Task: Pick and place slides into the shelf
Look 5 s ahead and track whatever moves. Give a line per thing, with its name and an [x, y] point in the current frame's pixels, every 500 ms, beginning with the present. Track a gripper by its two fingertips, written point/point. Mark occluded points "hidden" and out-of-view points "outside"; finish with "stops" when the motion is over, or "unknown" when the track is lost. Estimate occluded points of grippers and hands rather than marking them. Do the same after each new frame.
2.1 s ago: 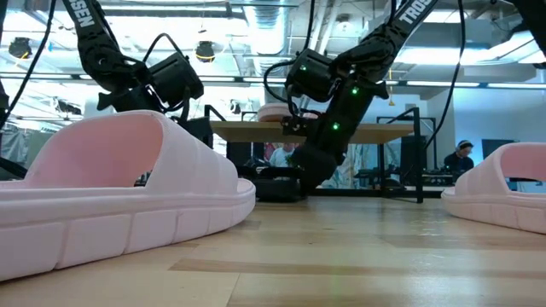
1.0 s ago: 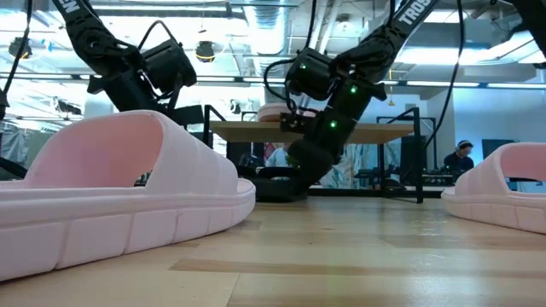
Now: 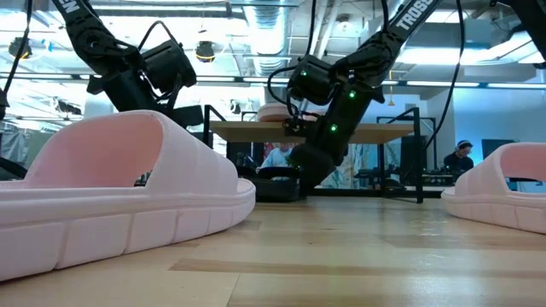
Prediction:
robot's left gripper: [192, 187]/[193, 188] [193, 188]/[194, 188] [190, 191]/[191, 191] [184, 195]/[185, 195] [182, 195]/[183, 195] [183, 194]/[183, 195] [183, 194]/[184, 194] [184, 193]/[185, 193] stops
robot's right gripper: [301, 195]/[301, 195] [312, 200]/[312, 200] [325, 186]/[325, 186] [331, 180]/[331, 180] [341, 202]/[341, 202] [349, 203]/[349, 203] [350, 203]/[350, 203] [351, 203]/[351, 203] [351, 202]/[351, 202] [351, 202]/[351, 202] [346, 204]/[345, 202]

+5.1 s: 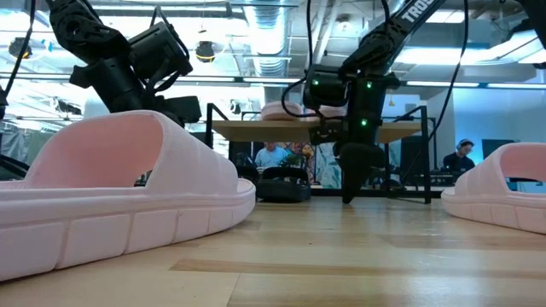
robot's left gripper: [188, 192]/[188, 192] [183, 193]/[183, 193] [176, 177]/[175, 177] [181, 126]/[181, 124] [159, 130]/[160, 126] [162, 127]/[162, 123] [161, 130]/[162, 126] [162, 129]/[162, 125] [162, 129]/[162, 125] [163, 129]/[163, 125] [172, 119]/[172, 115]
robot's right gripper: [346, 204]/[345, 203] [346, 206]/[345, 204] [358, 206]/[357, 204] [346, 134]/[345, 135] [392, 53]/[388, 61] [455, 24]/[450, 33] [497, 38]/[490, 44] outside/[532, 88] outside/[534, 108] outside/[541, 155] outside

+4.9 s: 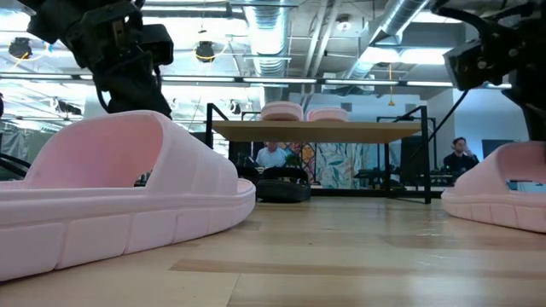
pink slide sandal: [514, 189] [490, 147] [467, 150] [448, 177] [443, 188] stops
robot's left gripper: [171, 121]/[170, 117] [175, 116]/[175, 111] [177, 114]/[177, 109] [177, 114]/[177, 109] [176, 114]/[177, 109] [177, 115]/[177, 111] [176, 115]/[177, 110] [169, 119]/[171, 114] [139, 17]/[133, 5] outside [124, 44]/[115, 39]
robot's right gripper: outside [485, 136]/[485, 136] [449, 137]/[449, 137] [428, 169]/[428, 169] [426, 176]/[425, 174] [430, 180]/[427, 170] [437, 143]/[433, 138] [461, 53]/[455, 61] [478, 20]/[470, 31] [477, 20]/[469, 31] [481, 23]/[472, 34]

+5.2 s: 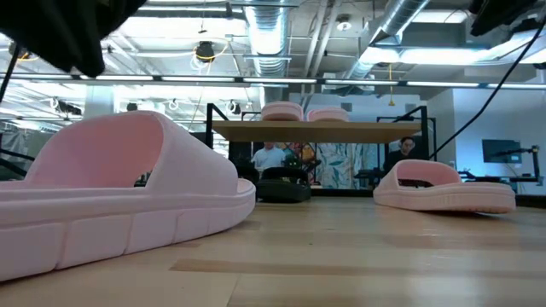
pink slide sandal: [113, 193] [113, 193] [123, 195] [152, 190] [218, 158] [300, 130] [329, 131] [345, 154] [354, 169] [359, 175] [360, 183]
robot's left gripper: [98, 72]/[83, 69] [104, 120]/[65, 125] [123, 136]/[96, 145] [167, 140]/[166, 141] [242, 131]/[242, 131] [297, 117]/[297, 117] [309, 117]/[309, 117] [326, 138]/[326, 138] [330, 157]/[330, 157] [336, 155]/[336, 155] [335, 157]/[340, 157]
robot's right gripper: [481, 24]/[473, 35] [483, 28]/[474, 37] [486, 28]/[476, 37] [487, 28]/[477, 37] [487, 28]/[477, 37] [483, 29]/[473, 38] [474, 31]/[466, 39] [470, 35]/[463, 42] stops

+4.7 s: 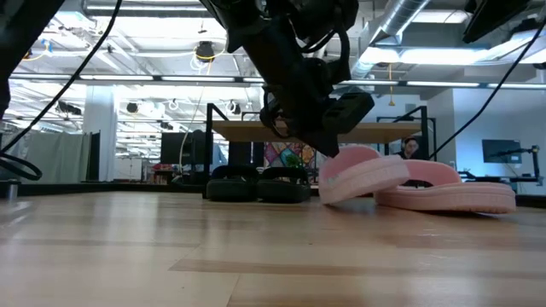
pink slide sandal: [361, 175] [360, 188] stops
robot's left gripper: [335, 155]/[335, 155] [334, 156]/[342, 158] [405, 101]/[414, 97] [408, 108]/[413, 100] [390, 132]/[393, 125] [385, 152]/[388, 148] [385, 152]/[386, 151] [384, 169]/[385, 168] [384, 171]/[385, 170] [389, 199]/[390, 199] [382, 197]/[383, 197]
robot's right gripper: [471, 36]/[464, 43] [473, 38]/[466, 45] [503, 29]/[491, 38] [531, 98]/[515, 107] [530, 130]/[512, 138] [535, 143]/[523, 148] [523, 161]/[517, 163] [519, 163]/[514, 165] [504, 180]/[500, 181] [494, 181]/[492, 182] [482, 191]/[480, 192]

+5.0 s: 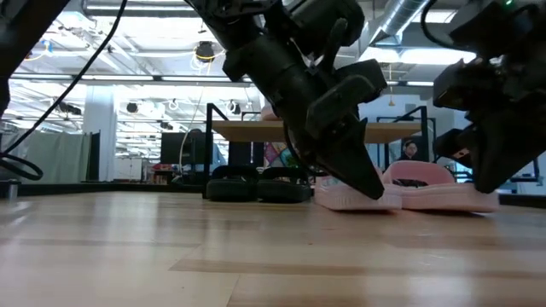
pink slide sandal: [357, 188] [349, 188] [344, 187] [342, 187] [340, 186] stops
pink slide sandal: [433, 189] [413, 188] [401, 188] [393, 187] stops
robot's left gripper: [382, 197]/[383, 197] [370, 196]/[371, 196] [354, 194]/[355, 194] [355, 197]/[356, 197] [355, 204]/[356, 205] [351, 199]/[352, 200] [357, 203]/[358, 204] [313, 206]/[313, 207] [290, 211]/[290, 212] [286, 204]/[287, 205] [291, 203]/[292, 203]
robot's right gripper: [482, 191]/[480, 192] [445, 195]/[444, 195] [419, 193]/[418, 193] [411, 192]/[410, 192] [406, 190]/[406, 190] [403, 189]/[403, 189] [402, 188]/[402, 188] [396, 178]/[396, 178] [386, 163]/[386, 163] [385, 159]/[385, 159] [377, 150]/[377, 150]

